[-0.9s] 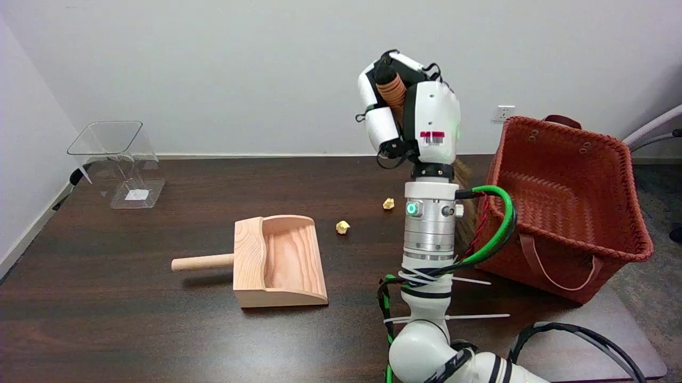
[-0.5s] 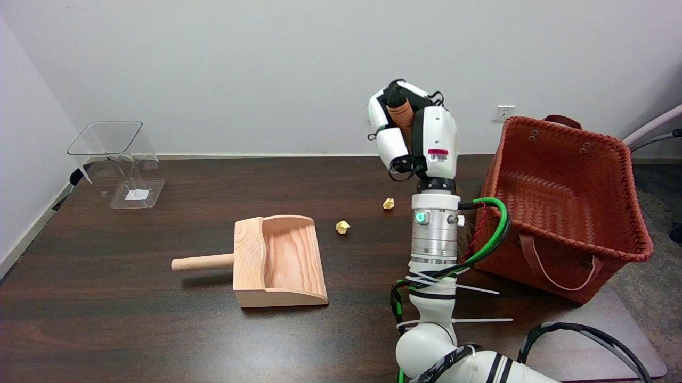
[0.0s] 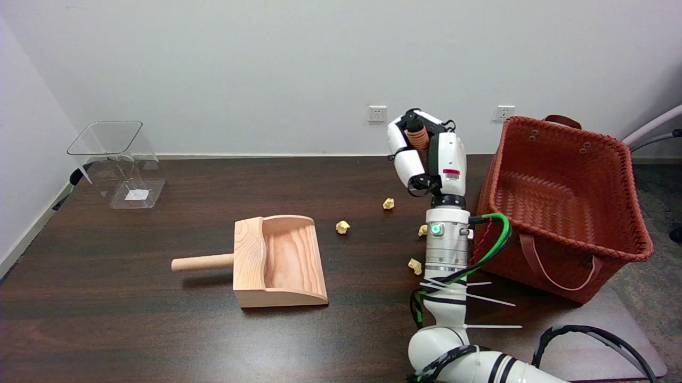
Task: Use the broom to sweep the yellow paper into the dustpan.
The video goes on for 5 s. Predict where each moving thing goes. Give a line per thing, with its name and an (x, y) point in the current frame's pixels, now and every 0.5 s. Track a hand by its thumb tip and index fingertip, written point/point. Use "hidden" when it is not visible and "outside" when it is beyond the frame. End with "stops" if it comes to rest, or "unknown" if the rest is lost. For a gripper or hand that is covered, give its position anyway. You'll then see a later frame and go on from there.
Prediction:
brown straw broom: (440, 210) (449, 219) (447, 228) (433, 232) (415, 233) (395, 234) (371, 232) (347, 229) (330, 229) (316, 226) (317, 212)
crumpled yellow paper: (424, 230) (424, 230) (424, 230) (424, 230) hidden hidden hidden (334, 240) hidden hidden (266, 270)
crumpled yellow paper: (416, 266) (416, 266) (416, 266) (416, 266) hidden hidden hidden hidden hidden hidden (266, 282)
white five-fingered robot hand: (406, 117)/(404, 134) (418, 129)/(416, 146) (415, 144)/(412, 160) (400, 153)/(397, 168) (381, 155)/(380, 170) (359, 161)/(358, 176) (334, 155)/(334, 172) (314, 149)/(313, 167) (302, 150)/(299, 173) (298, 141)/(295, 170) (302, 121)/(299, 154)

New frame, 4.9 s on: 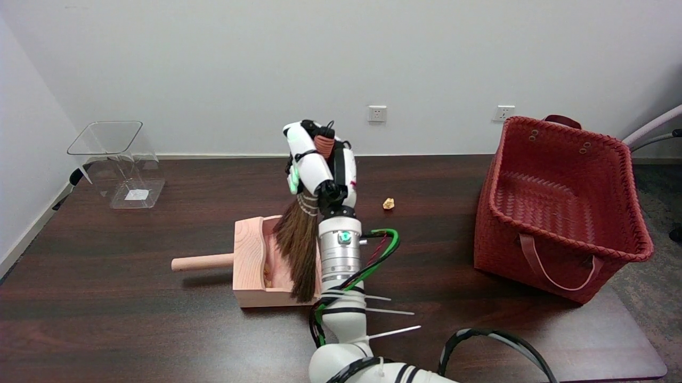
brown straw broom: (310, 217) (342, 190) (379, 166) (411, 168) (412, 176) (412, 184) (396, 196) (367, 214) (337, 234) (315, 229) (303, 219)
crumpled yellow paper: (389, 203) hidden hidden (389, 203) (389, 203) (389, 203) (374, 209) hidden hidden hidden hidden
white five-fingered robot hand: (297, 127)/(294, 160) (322, 97)/(321, 130) (353, 74)/(354, 111) (388, 85)/(389, 115) (385, 98)/(388, 126) (383, 110)/(387, 138) (369, 122)/(371, 150) (345, 133)/(344, 161) (319, 145)/(317, 173) (302, 137)/(301, 166) (293, 126)/(293, 155)

